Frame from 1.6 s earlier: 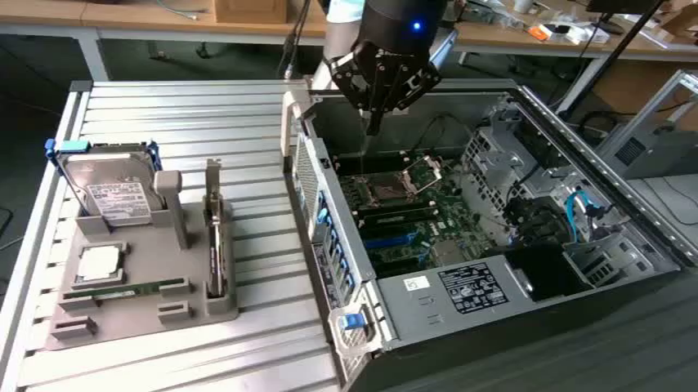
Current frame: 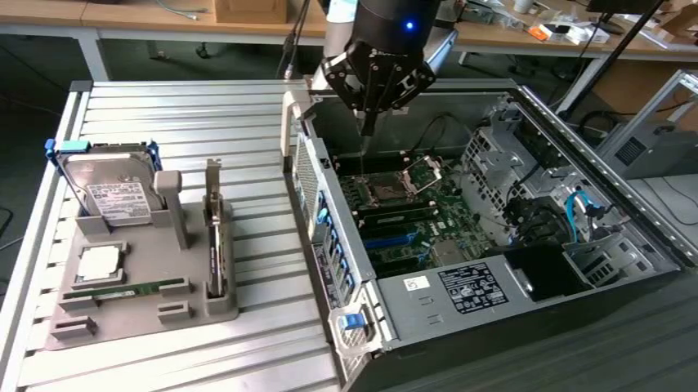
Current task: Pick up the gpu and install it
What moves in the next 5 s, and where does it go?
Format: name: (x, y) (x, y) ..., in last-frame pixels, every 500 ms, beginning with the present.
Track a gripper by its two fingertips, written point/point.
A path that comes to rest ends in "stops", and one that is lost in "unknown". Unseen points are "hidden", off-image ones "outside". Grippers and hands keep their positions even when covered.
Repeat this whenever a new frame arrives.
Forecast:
gripper: (363, 130)/(363, 130) (362, 130)/(362, 130) (360, 130)/(360, 130) (358, 130)/(358, 130) (356, 130)/(356, 130) (354, 130)/(354, 130) (352, 131)/(352, 131) (350, 131)/(350, 131) (348, 131)/(348, 131) stops

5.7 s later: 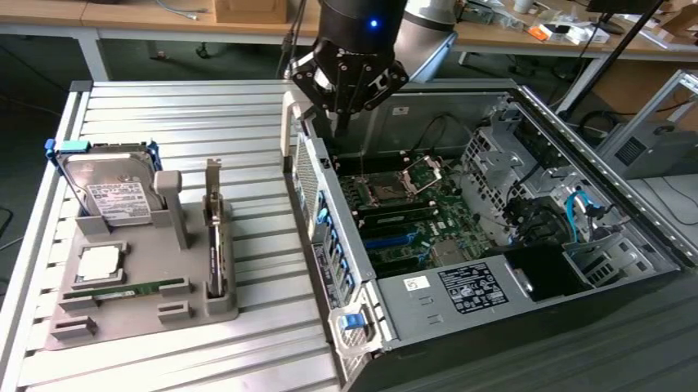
gripper: (337, 131)/(337, 131) (335, 131)/(335, 131) (332, 132)/(332, 132) (331, 132)/(330, 132) (329, 132)/(328, 132) (327, 132)/(326, 132) (324, 132)/(324, 132) (321, 132)/(321, 132) (316, 132)/(316, 132) (313, 133)/(313, 133) (310, 133)/(309, 133)

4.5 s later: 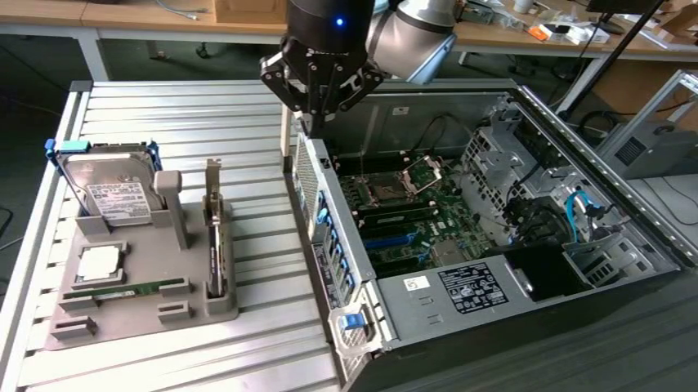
gripper: (313, 133)/(313, 133) (310, 133)/(309, 133) (306, 133)/(306, 133) (304, 135)/(304, 135) (303, 138)/(303, 138) (300, 140)/(299, 140) (295, 141)/(294, 141) (289, 142)/(289, 142) (284, 143)/(284, 143) (277, 143)/(277, 143) (270, 144)/(269, 144)

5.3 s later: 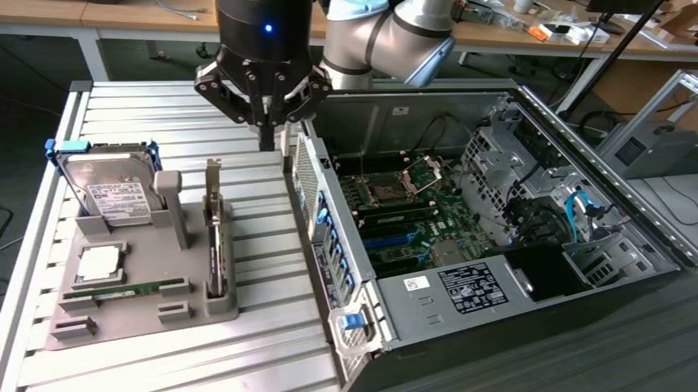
gripper: (265, 144)/(265, 144) (258, 145)/(257, 145) (252, 146)/(252, 146) (245, 146)/(244, 146) (239, 146)/(239, 146) (234, 147)/(233, 147) (233, 147)/(232, 147) (233, 147)/(232, 147) (233, 147)/(232, 147) (241, 147)/(223, 147) (245, 147)/(220, 147)

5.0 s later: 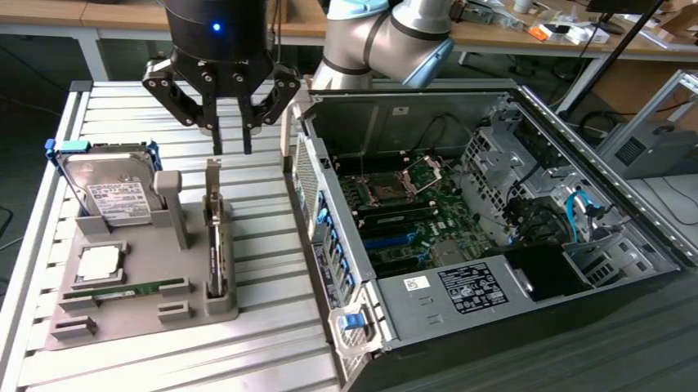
gripper: (245, 147)/(220, 147) (245, 147)/(220, 147) (244, 147)/(218, 148) (242, 150)/(216, 150) (241, 152)/(216, 153) (241, 155)/(216, 155) (241, 156)/(216, 157) (241, 158)/(216, 159) stops

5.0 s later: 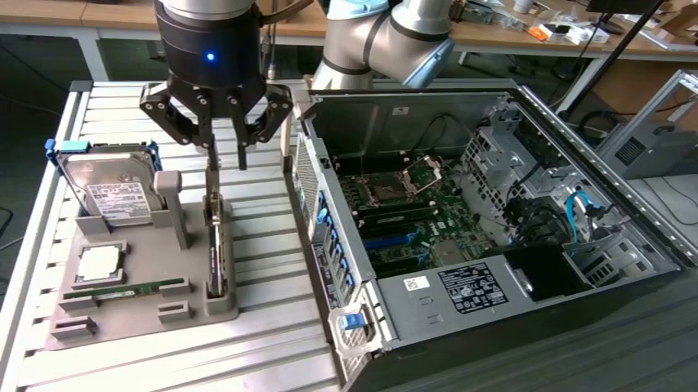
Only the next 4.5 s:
gripper: (240, 163)/(215, 163) (240, 166)/(215, 166) (239, 168)/(214, 169) (235, 172)/(210, 173) (232, 174)/(208, 175) (231, 176)/(207, 177) (231, 177)/(206, 178) stops

